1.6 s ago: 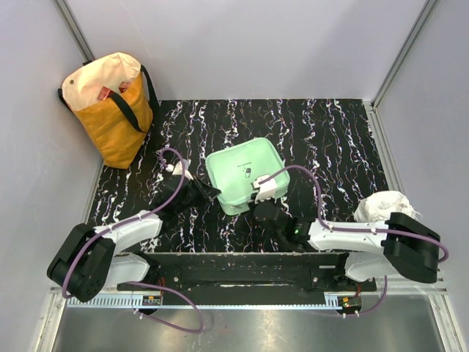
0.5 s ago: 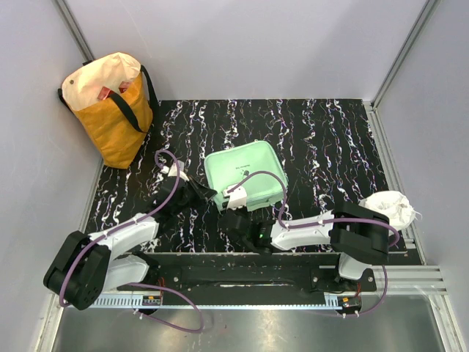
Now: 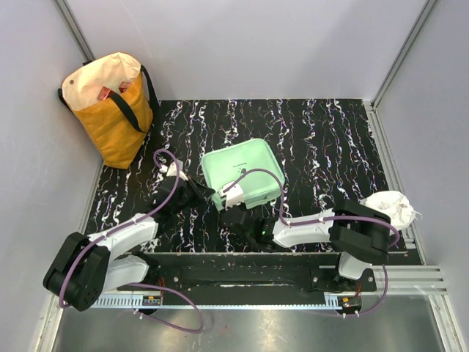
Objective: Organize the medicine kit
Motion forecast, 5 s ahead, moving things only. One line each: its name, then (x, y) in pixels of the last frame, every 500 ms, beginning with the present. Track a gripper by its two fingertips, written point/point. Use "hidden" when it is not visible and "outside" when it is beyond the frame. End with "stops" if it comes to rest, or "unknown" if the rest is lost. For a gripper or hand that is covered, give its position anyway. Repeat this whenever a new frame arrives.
mint green medicine case: (243, 174) (235, 172) (228, 171) (222, 167) (222, 164) (226, 172) (226, 172) (221, 181) (220, 189) (228, 195) (236, 200)
robot's left gripper: (213, 192)/(213, 191) (213, 193)/(213, 193) (213, 195)/(214, 194) (212, 195)/(212, 195) (201, 205)/(208, 204) (221, 124)/(235, 122) (252, 135)/(262, 137) (252, 153)/(252, 153) (256, 166)/(256, 166) (251, 183)/(251, 183) (217, 136)/(223, 136)
robot's right gripper: (227, 207)/(227, 207) (233, 205)/(233, 205) (238, 200)/(238, 200) (242, 193)/(242, 193) (248, 187)/(248, 187) (244, 202)/(244, 202) (243, 202)/(243, 202) (242, 206)/(242, 206) (249, 193)/(249, 193) (256, 184)/(256, 184) (288, 184)/(288, 184)

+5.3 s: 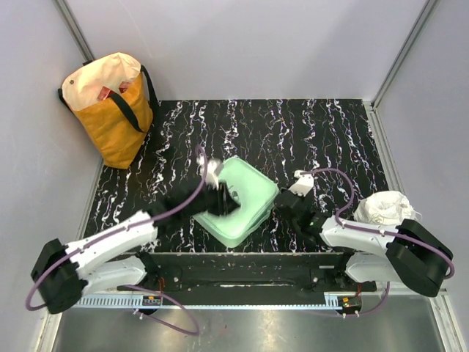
mint green medicine case: (235, 201) (229, 198) (235, 182) (238, 176) (239, 175) (239, 175) (239, 175) (240, 173) (243, 171) (247, 169) (245, 173)
robot's left gripper: (234, 202)/(239, 203) (249, 232)/(253, 232) (234, 209)/(239, 206) (223, 216)/(233, 211) (224, 206)/(235, 195) (222, 211)/(232, 200) (220, 215)/(229, 204) (224, 212)/(234, 201) (233, 203)/(236, 200) (233, 197)/(233, 197) (226, 198)/(226, 198)
robot's right gripper: (278, 196)/(278, 196) (273, 202)/(273, 202) (265, 210)/(265, 210) (260, 210)/(260, 210) (259, 210)/(259, 210) (259, 210)/(259, 210) (259, 210)/(259, 210) (259, 209)/(259, 209) (258, 208)/(258, 208) (265, 206)/(265, 206) (281, 189)/(281, 189)

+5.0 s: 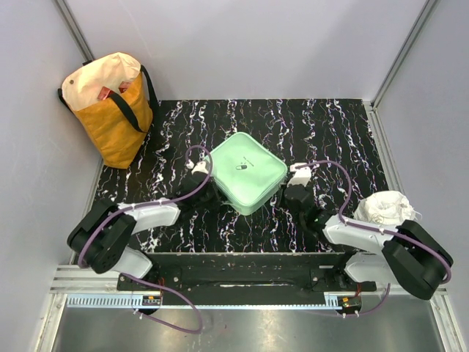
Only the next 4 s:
mint green medicine case: (245, 173) (240, 183) (245, 191) (243, 191) (243, 191) (242, 190) (242, 187) (246, 183) (249, 181)
robot's left gripper: (225, 198)/(225, 198) (219, 209)/(219, 209) (217, 212)/(217, 212) (212, 210)/(212, 210) (212, 210)/(212, 210) (211, 209)/(211, 209) (217, 212)/(217, 212) (217, 214)/(231, 216) (189, 175)/(212, 174)
robot's right gripper: (281, 188)/(281, 188) (285, 172)/(285, 172) (288, 155)/(289, 155) (294, 186)/(298, 199) (284, 200)/(282, 217) (282, 201)/(282, 201) (286, 188)/(286, 188) (287, 165)/(287, 165) (292, 157)/(292, 157)

